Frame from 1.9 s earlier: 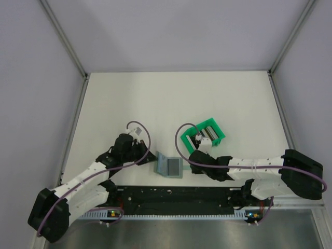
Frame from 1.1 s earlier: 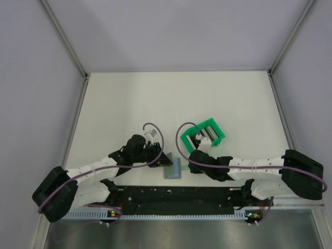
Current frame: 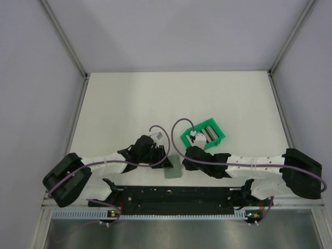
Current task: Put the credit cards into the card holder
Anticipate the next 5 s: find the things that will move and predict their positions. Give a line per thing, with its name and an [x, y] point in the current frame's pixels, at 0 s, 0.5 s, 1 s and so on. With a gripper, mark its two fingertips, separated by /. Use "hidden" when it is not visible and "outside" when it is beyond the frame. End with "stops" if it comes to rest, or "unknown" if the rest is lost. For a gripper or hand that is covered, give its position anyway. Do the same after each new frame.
robot's left gripper: [170, 166]/[173, 166] [170, 166]/[172, 165] [166, 161]/[172, 161] [149, 157]/[164, 154] [143, 153]/[158, 147] [142, 154]/[157, 150] [144, 158]/[158, 154] [146, 159]/[159, 156] [151, 160]/[163, 158] [162, 158]/[162, 158] [165, 162]/[165, 162]
robot's right gripper: [184, 162]/[184, 162] [177, 164]/[178, 163] [180, 149]/[182, 149] [187, 159]/[196, 159] [187, 170]/[198, 169] [176, 171]/[187, 171] [174, 170]/[186, 171] [172, 171]/[178, 172] [177, 167]/[186, 167] [192, 162]/[199, 162] [193, 164]/[199, 164]

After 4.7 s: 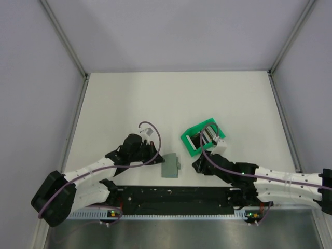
robot's left gripper: [164, 160]/[164, 160] [167, 163]/[167, 163] [168, 165]/[168, 165] [170, 164]/[170, 164] [168, 168]/[168, 168] stops
robot's right gripper: [193, 164]/[200, 164] [192, 164]/[198, 165] [190, 167]/[196, 167] [188, 166]/[193, 166] [185, 164]/[190, 164] [183, 163]/[184, 163] [177, 164]/[177, 164] stops

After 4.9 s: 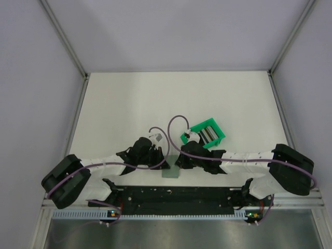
robot's right gripper: [176, 163]/[176, 163] [175, 164]/[175, 164] [175, 164]/[175, 164] [174, 164]/[174, 163] [175, 159]/[175, 159] [180, 158]/[183, 159] [179, 153]/[192, 156] [185, 159]/[185, 159] [179, 162]/[180, 162] [179, 164]/[179, 164] [178, 164]/[178, 164]

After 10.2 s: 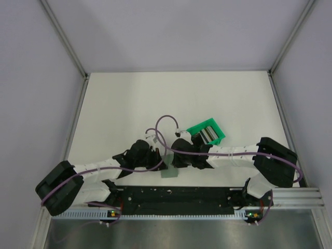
robot's left gripper: [167, 167]/[167, 167] [167, 167]/[167, 167] [167, 167]/[167, 167] [167, 167]/[167, 167] [167, 167]/[167, 167] [167, 167]/[167, 167] [167, 167]/[167, 167] [167, 167]/[167, 167] [166, 166]/[166, 166] [159, 162]/[164, 162] [159, 165]/[164, 164]
robot's right gripper: [173, 163]/[173, 163] [173, 163]/[173, 163] [172, 163]/[172, 163] [170, 163]/[171, 163] [170, 163]/[170, 163] [169, 162]/[170, 162] [169, 162]/[170, 162] [169, 162]/[169, 162] [171, 161]/[173, 161] [177, 160]/[181, 159] [173, 165]/[179, 165]

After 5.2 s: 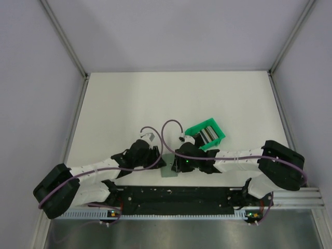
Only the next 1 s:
robot's left gripper: [160, 164]/[166, 164] [150, 160]/[165, 158] [131, 149]/[146, 142]
robot's right gripper: [172, 168]/[177, 168] [178, 164]/[191, 163] [186, 145]/[203, 145]

